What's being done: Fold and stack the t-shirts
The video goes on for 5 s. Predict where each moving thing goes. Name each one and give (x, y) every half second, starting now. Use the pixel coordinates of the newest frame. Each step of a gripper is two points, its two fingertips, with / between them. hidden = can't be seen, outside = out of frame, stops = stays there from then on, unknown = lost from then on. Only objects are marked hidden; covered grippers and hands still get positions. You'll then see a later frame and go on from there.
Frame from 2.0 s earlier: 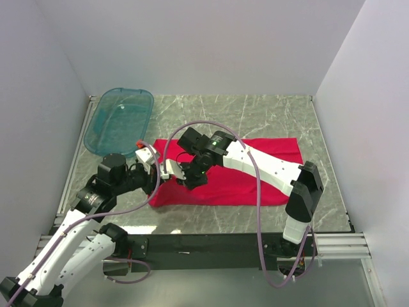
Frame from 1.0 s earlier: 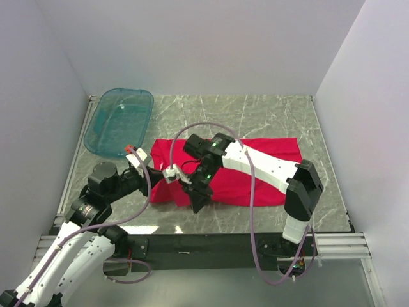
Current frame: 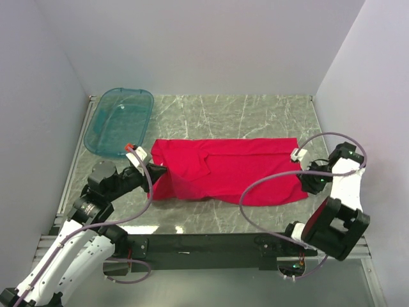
robot's right gripper: (301, 190)/(304, 185) (300, 179)/(303, 174) (296, 184)/(299, 180) (294, 184)/(297, 182) (294, 184)/(298, 177) (294, 187)/(297, 181) (294, 183)/(294, 183) (300, 173)/(300, 173) (303, 175)/(303, 175) (310, 177)/(310, 177) (315, 181)/(315, 181)

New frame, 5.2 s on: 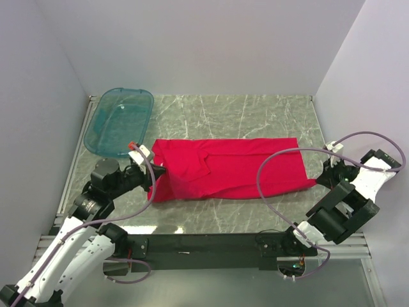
robot's left gripper: (166, 169)/(166, 169) (170, 163)/(170, 163) (167, 154)/(167, 154) (168, 151)/(168, 151) (169, 146)/(169, 146) (168, 146)/(168, 146) (170, 144)/(170, 144) stops
robot's right gripper: (316, 180)/(316, 180) (314, 177)/(314, 177) (315, 176)/(315, 176) (315, 174)/(315, 174) (314, 173)/(314, 173) (311, 174)/(311, 174) (313, 174)/(313, 174) (312, 176)/(312, 176) (312, 176)/(312, 176) (310, 175)/(310, 175) (309, 173)/(309, 173)

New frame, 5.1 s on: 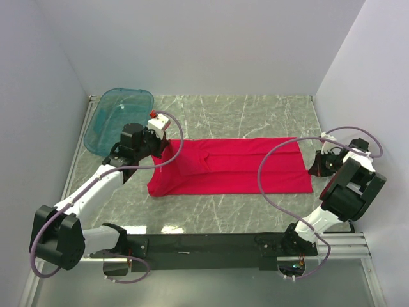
robot's left gripper: (168, 142)/(168, 142) (168, 142)/(168, 142) (168, 143)/(168, 143) (170, 142)/(170, 142) (172, 142)/(172, 142) (173, 142)/(173, 142) (173, 142)/(173, 142) (175, 138)/(175, 138) (176, 138)/(176, 138) (177, 139)/(177, 139) (167, 130)/(174, 134)
robot's right gripper: (309, 172)/(309, 172) (309, 170)/(309, 170) (308, 169)/(308, 169) (302, 157)/(308, 156) (274, 159)/(278, 155) (249, 174)/(251, 167) (235, 176)/(236, 167) (229, 178)/(231, 170) (223, 178)/(224, 170) (220, 180)/(220, 172) (209, 176)/(209, 168)

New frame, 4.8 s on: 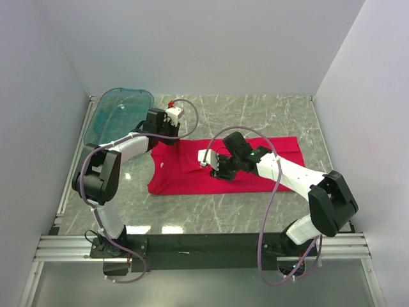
robot's left gripper: (175, 137)/(178, 139) (149, 112)/(165, 115) (126, 146)/(149, 148) (123, 148)/(146, 150) (124, 149)/(146, 151) (127, 150)/(149, 152) (129, 150)/(151, 153) (144, 167)/(160, 163) (151, 186)/(160, 180) (148, 189)/(156, 184) (153, 186)/(153, 186)
robot's right gripper: (217, 179)/(217, 170) (196, 175)/(195, 166) (189, 177)/(189, 169) (188, 173)/(188, 166) (188, 169)/(188, 169) (196, 158)/(196, 158) (208, 149)/(211, 146) (216, 155)/(219, 147) (242, 167)/(245, 161) (245, 168)/(250, 162) (252, 167)/(257, 162)

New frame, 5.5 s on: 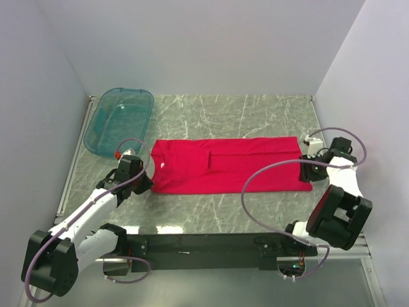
robot's left gripper: (153, 184)/(153, 184) (153, 184)/(153, 184) (153, 184)/(153, 184) (151, 184)/(151, 184) (150, 188)/(150, 188) (140, 181)/(150, 174) (161, 156)/(170, 152) (163, 150)/(169, 148) (165, 149)/(166, 148) (173, 128)/(174, 128) (175, 102)/(183, 100)
robot's right gripper: (299, 179)/(306, 178) (301, 186)/(309, 185) (304, 187)/(311, 186) (308, 189)/(308, 189) (310, 189)/(310, 189) (314, 181)/(320, 180) (292, 167)/(298, 164) (274, 163)/(279, 159) (273, 164)/(278, 160) (272, 164)/(277, 160) (235, 189)/(235, 180)

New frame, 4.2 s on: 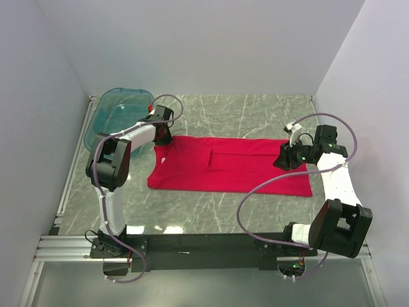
red t-shirt: (229, 165) (230, 160) (230, 159) (230, 159) (230, 161) (225, 175) (222, 185) (222, 185) (222, 185) (223, 181) (232, 164)
robot's left gripper: (166, 144)/(167, 144) (177, 118)/(181, 117) (157, 93)/(173, 91) (127, 149)/(146, 143) (135, 167)/(150, 159) (144, 176)/(156, 166) (144, 178)/(157, 167) (146, 177)/(158, 167) (147, 178)/(160, 168) stops
robot's right gripper: (273, 164)/(278, 160) (264, 168)/(267, 162) (223, 188)/(223, 178) (217, 183)/(219, 176) (219, 179)/(219, 179) (199, 205)/(199, 205) (201, 147)/(207, 140) (195, 146)/(203, 144) (193, 145)/(201, 143) (199, 143)/(199, 143) (227, 106)/(227, 106)

